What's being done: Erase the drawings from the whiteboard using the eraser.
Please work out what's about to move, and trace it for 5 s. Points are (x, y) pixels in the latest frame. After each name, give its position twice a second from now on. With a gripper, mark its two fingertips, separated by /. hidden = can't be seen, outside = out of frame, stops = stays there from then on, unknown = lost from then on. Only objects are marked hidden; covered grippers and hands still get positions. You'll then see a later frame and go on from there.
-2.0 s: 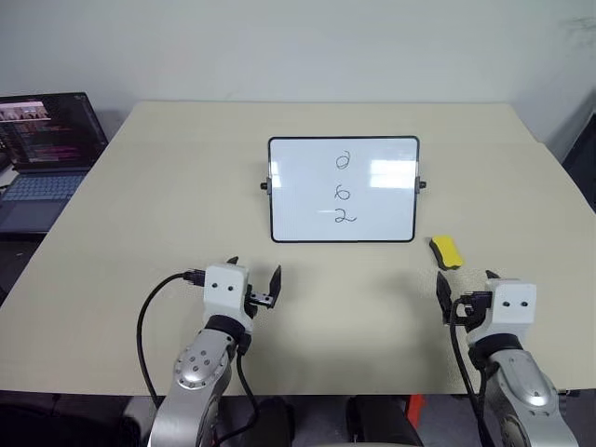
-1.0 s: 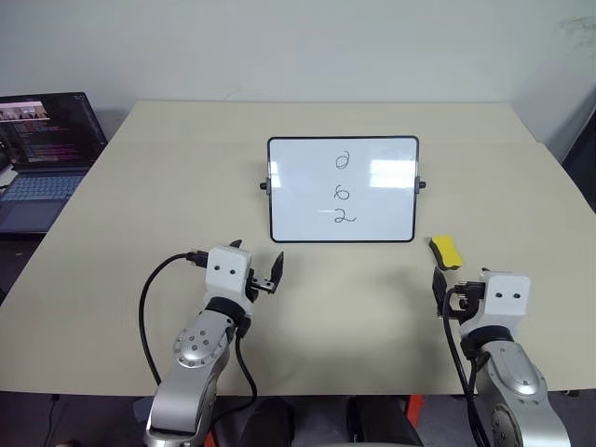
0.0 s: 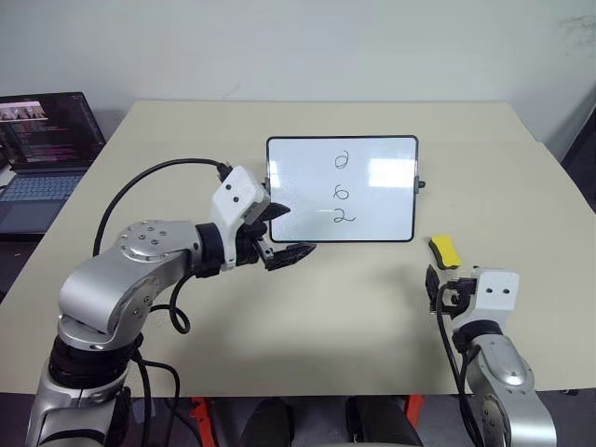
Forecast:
yellow and black eraser: (446, 252) (446, 252) (446, 252) (446, 252) (446, 252) (446, 252) (447, 251) (449, 251) (440, 232) (423, 202) (381, 164)
left gripper: (291, 210)/(317, 245) (279, 216)/(304, 252) (278, 220)/(303, 256) (279, 220)/(303, 256) (280, 220)/(304, 257) (277, 218)/(301, 255) (277, 215)/(302, 251) (277, 212)/(302, 248) (277, 212)/(302, 248) (276, 212)/(301, 250) (266, 217)/(292, 253)
right gripper: (429, 264)/(474, 265) (418, 253)/(461, 250) (422, 246)/(464, 243) (422, 245)/(464, 240) (428, 243)/(468, 239) (428, 244)/(467, 240) (431, 246)/(464, 242) (434, 248)/(461, 244) (426, 232)/(451, 227) (411, 205)/(435, 197) (370, 168)/(393, 161)

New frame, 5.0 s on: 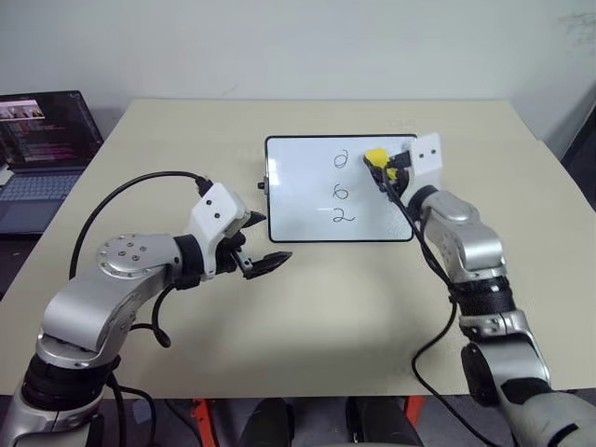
yellow and black eraser: (381, 164) (358, 146) (341, 148) (342, 147) (350, 140) (355, 151) (328, 164) (340, 162) (359, 156) (352, 155) (321, 166)
right gripper: (370, 168)/(393, 161) (346, 152)/(370, 143) (331, 154)/(353, 145) (332, 153)/(354, 144) (339, 146)/(362, 137) (345, 156)/(367, 147) (318, 170)/(341, 160) (329, 168)/(352, 159) (349, 161)/(371, 153) (341, 160)/(364, 152) (312, 172)/(333, 163)

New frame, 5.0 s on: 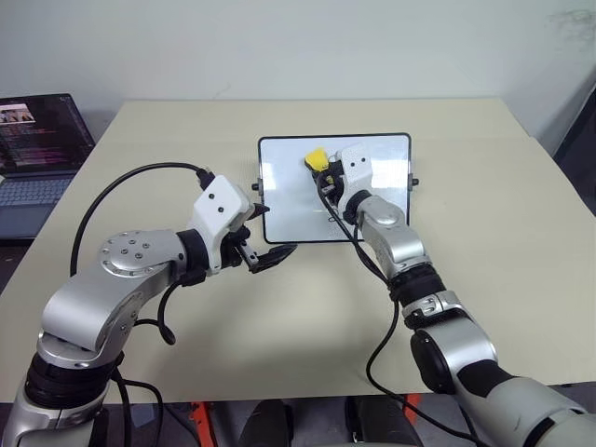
yellow and black eraser: (321, 166) (339, 156) (354, 160) (347, 163) (326, 169) (340, 167) (358, 166) (376, 166) (369, 169) (347, 158) (334, 168)
right gripper: (312, 172)/(333, 163) (329, 162)/(351, 153) (344, 167)/(366, 157) (337, 170)/(359, 158) (317, 175)/(338, 164) (331, 173)/(351, 162) (348, 173)/(369, 162) (366, 172)/(387, 161) (359, 175)/(380, 164) (337, 165)/(359, 154) (325, 176)/(345, 164)

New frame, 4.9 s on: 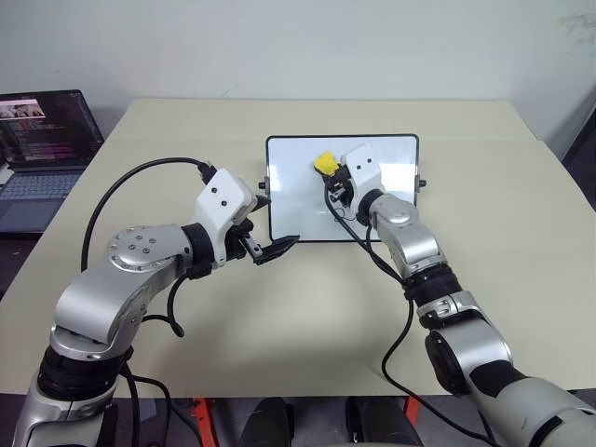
yellow and black eraser: (332, 169) (344, 167) (368, 170) (369, 180) (376, 193) (378, 191) (368, 180) (343, 178) (322, 183) (334, 186) (359, 192)
right gripper: (322, 176)/(343, 164) (334, 174)/(355, 162) (358, 177)/(379, 165) (359, 186)/(381, 175) (365, 199)/(388, 188) (368, 198)/(389, 186) (357, 186)/(379, 175) (333, 185)/(354, 172) (313, 190)/(332, 176) (324, 193)/(343, 179) (351, 198)/(368, 184)

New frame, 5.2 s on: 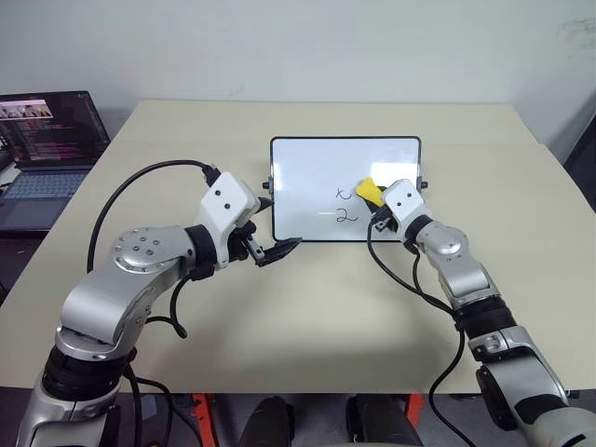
yellow and black eraser: (372, 195) (366, 195) (354, 196) (342, 197) (368, 202) (378, 205) (374, 203) (370, 195) (320, 191) (319, 205) (320, 217)
left gripper: (274, 203)/(303, 239) (273, 201)/(302, 237) (273, 200)/(301, 235) (272, 199)/(301, 234) (273, 196)/(302, 232) (274, 199)/(302, 234) (273, 208)/(301, 243) (270, 221)/(298, 255) stops
right gripper: (365, 201)/(382, 186) (358, 202)/(375, 187) (346, 202)/(363, 187) (334, 203)/(351, 188) (360, 209)/(378, 195) (369, 212)/(388, 198) (364, 210)/(385, 197) (359, 201)/(380, 187) (312, 199)/(331, 183) (312, 213)/(328, 197) (313, 224)/(329, 208)

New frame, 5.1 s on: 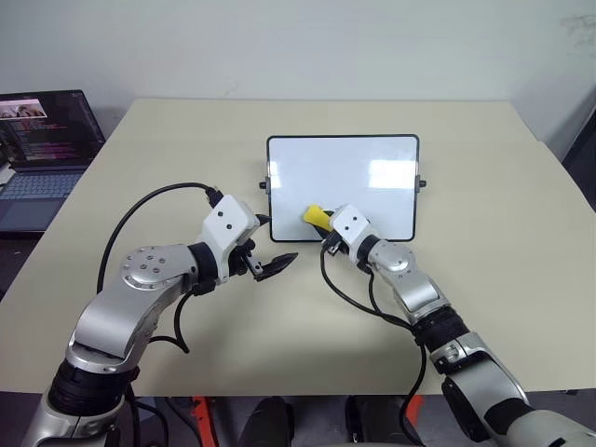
yellow and black eraser: (320, 220) (344, 211) (359, 205) (348, 206) (328, 224) (346, 223) (369, 223) (353, 216) (338, 210) (329, 211) (330, 218)
left gripper: (271, 218)/(299, 253) (272, 214)/(300, 250) (273, 210)/(301, 246) (274, 206)/(301, 243) (273, 207)/(300, 243) (273, 206)/(300, 242) (274, 206)/(301, 241) stops
right gripper: (314, 226)/(329, 210) (337, 218)/(353, 203) (352, 211)/(368, 197) (341, 214)/(357, 199) (321, 231)/(336, 216) (340, 229)/(354, 214) (362, 229)/(376, 213) (346, 223)/(362, 207) (330, 216)/(347, 200) (321, 217)/(338, 201) (323, 224)/(338, 209)

